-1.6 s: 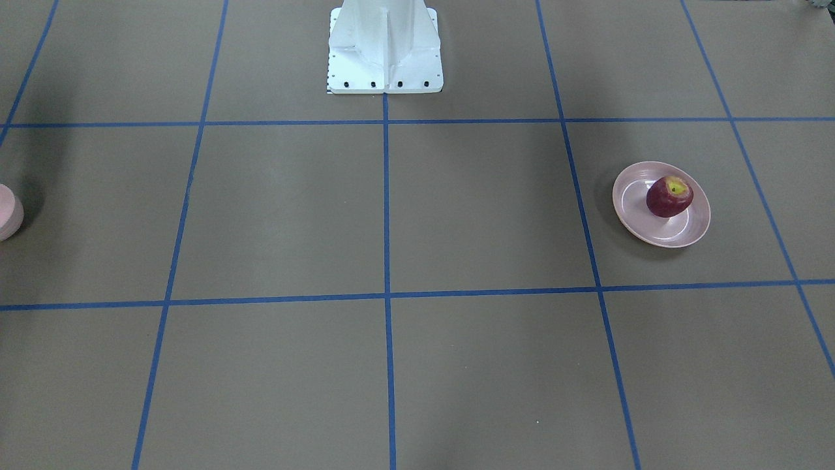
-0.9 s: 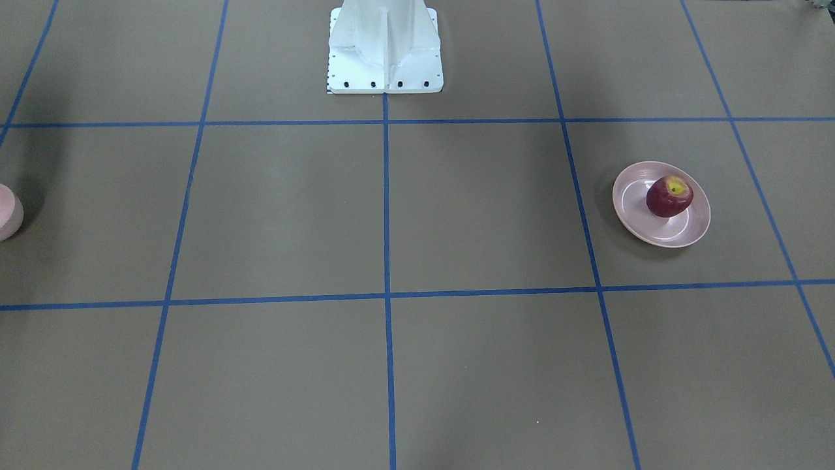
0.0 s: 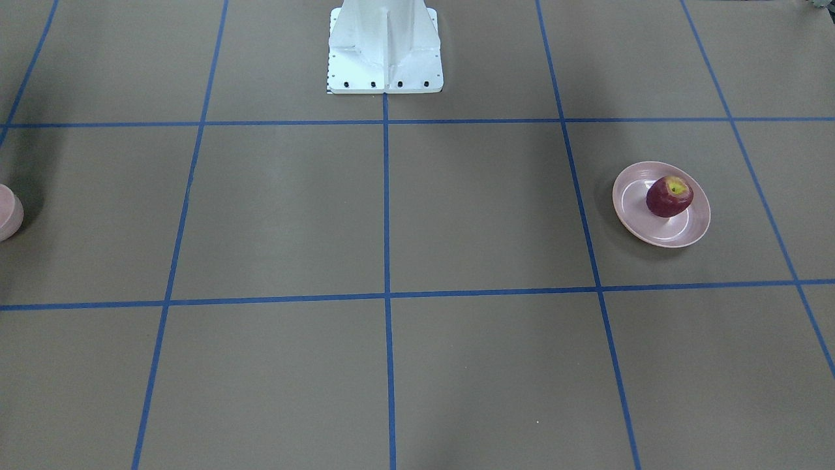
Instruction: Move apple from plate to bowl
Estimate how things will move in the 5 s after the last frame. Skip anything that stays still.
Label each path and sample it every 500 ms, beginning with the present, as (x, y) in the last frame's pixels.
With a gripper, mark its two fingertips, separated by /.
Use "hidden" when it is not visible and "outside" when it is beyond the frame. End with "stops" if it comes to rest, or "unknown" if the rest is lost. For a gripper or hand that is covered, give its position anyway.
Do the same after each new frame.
pink bowl: (0, 213) (0, 213) (0, 213) (0, 213) (0, 219) (30, 218) (171, 218) (279, 224) (349, 238) (375, 246) (387, 252)
robot's left gripper: outside outside outside outside outside outside outside outside outside outside outside/(826, 139)
robot's right gripper: outside outside outside outside outside outside (96, 231)/(93, 232) (275, 225)/(272, 225) (329, 241)/(327, 241) (353, 254)/(351, 253) (361, 256)/(358, 255)

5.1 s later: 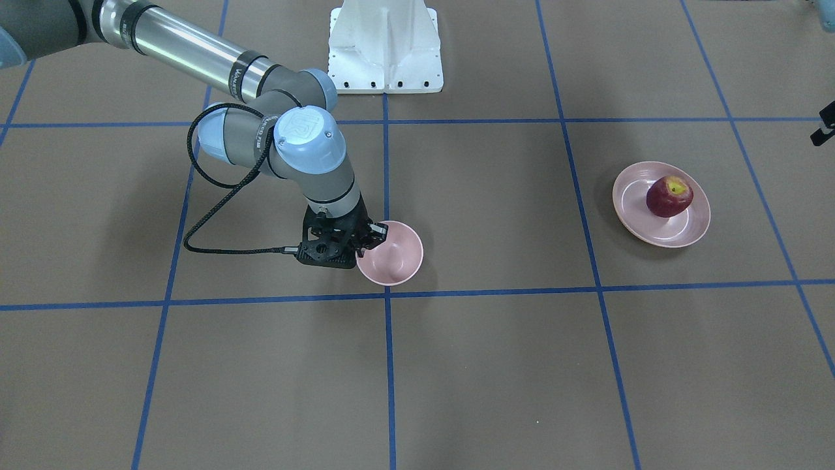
red apple: (669, 196) (669, 196) (669, 196) (669, 196) (669, 196) (669, 196) (667, 195) (666, 195) (659, 195) (557, 204) (455, 213)
robot's left gripper: outside/(817, 142) (815, 167)/(765, 159) (761, 176)/(713, 171) (712, 181)/(667, 179) (705, 185)/(661, 183) (703, 193)/(659, 191) (698, 195)/(655, 194) (692, 195)/(650, 194) (681, 193)/(645, 191) (626, 188)/(590, 187) (481, 197)/(442, 200)
robot's right gripper: (361, 256)/(359, 256) (368, 254)/(354, 253) (347, 234)/(300, 233) (273, 231)/(227, 228) (244, 226)/(199, 221) (210, 220)/(166, 213) (178, 212)/(134, 204) (157, 209)/(112, 202) (140, 210)/(96, 202) (74, 209)/(29, 202) (10, 210)/outside

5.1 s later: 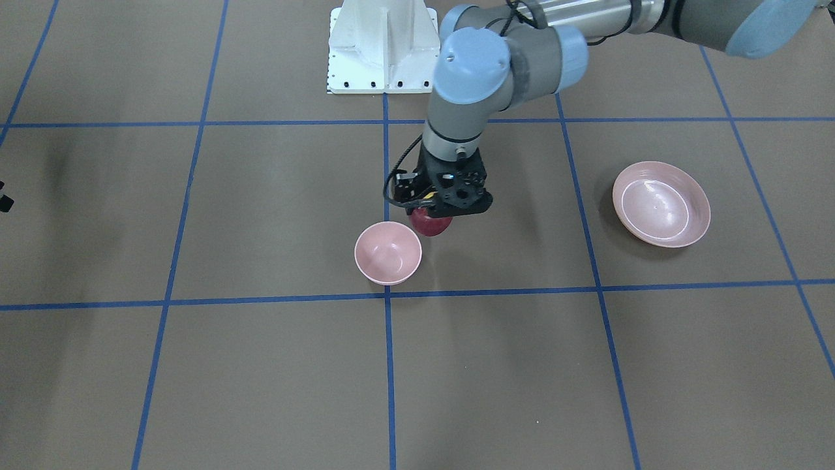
red apple: (432, 215) (412, 232) (392, 249) (386, 256) stops
robot's left gripper: (455, 205)/(415, 209) (405, 228)/(363, 234) (405, 244)/(364, 250) (407, 244)/(368, 249) (414, 236)/(367, 242) (495, 183)/(448, 183) (674, 153)/(624, 145) outside/(786, 142) outside/(827, 145) stops
robot's right gripper: (5, 211)/outside (1, 212)/outside (2, 211)/outside (2, 212)/outside (2, 215)/outside outside outside outside outside outside outside

